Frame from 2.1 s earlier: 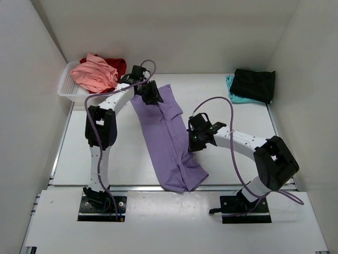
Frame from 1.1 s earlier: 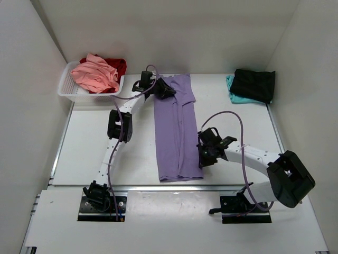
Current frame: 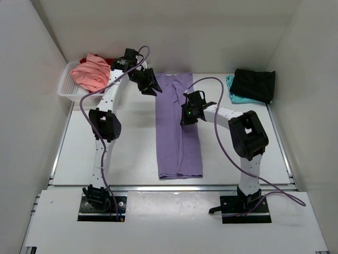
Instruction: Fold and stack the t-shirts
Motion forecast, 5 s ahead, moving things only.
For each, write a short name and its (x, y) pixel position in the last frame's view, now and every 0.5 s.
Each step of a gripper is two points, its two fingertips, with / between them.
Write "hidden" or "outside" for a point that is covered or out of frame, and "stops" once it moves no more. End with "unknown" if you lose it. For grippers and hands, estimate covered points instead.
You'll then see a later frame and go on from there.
purple t-shirt: (177, 126) (177, 126) (177, 126) (177, 126) (177, 128) (175, 134) (175, 120) (174, 116) stops
robot's left gripper: (156, 95)/(161, 91) (144, 131)/(149, 127) (151, 173)/(160, 170) (153, 174)/(163, 172) (159, 173)/(159, 173) (152, 181)/(152, 181) (156, 132)/(156, 132) (155, 124)/(156, 124) (146, 118)/(149, 115) (152, 146)/(158, 142) (153, 149)/(160, 146)
robot's right gripper: (180, 124)/(181, 124) (177, 130)/(179, 130) (199, 153)/(208, 153) (200, 172)/(208, 172) (200, 175)/(201, 175) (202, 186)/(203, 186) (199, 137)/(201, 137) (194, 121)/(196, 121) (202, 121)/(210, 123) (190, 149)/(200, 151) (189, 149)/(197, 152)

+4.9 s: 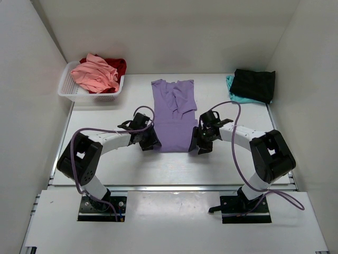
purple t-shirt: (174, 116) (174, 116) (175, 126) (174, 142) (174, 131) (174, 124) (174, 124) (176, 123) (185, 117) (223, 97) (250, 83)
robot's left gripper: (154, 148)/(160, 144) (152, 151)/(158, 148) (154, 156)/(154, 156) (151, 175)/(151, 175) (154, 130)/(154, 130) (149, 102)/(152, 98) (158, 120)/(162, 117) (155, 126)/(158, 123) (151, 124)/(154, 121) (151, 127)/(154, 124) (150, 132)/(153, 129)
robot's right gripper: (189, 150)/(198, 153) (190, 150)/(196, 152) (193, 159)/(195, 160) (198, 177)/(199, 177) (197, 134)/(199, 134) (189, 93)/(199, 96) (190, 121)/(203, 124) (179, 120)/(190, 123) (195, 113)/(198, 113) (229, 89)/(232, 88) (260, 78)/(264, 78)

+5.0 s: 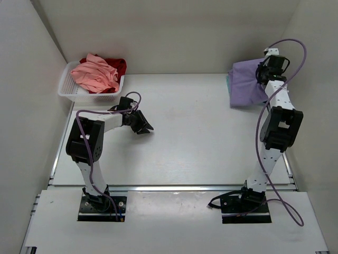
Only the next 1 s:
robot's left gripper: (150, 132)/(153, 129) (149, 133)/(154, 129) (142, 133)/(154, 125)
robot's right gripper: (260, 78)/(264, 78) (258, 74)/(274, 75) (249, 72)/(271, 76)

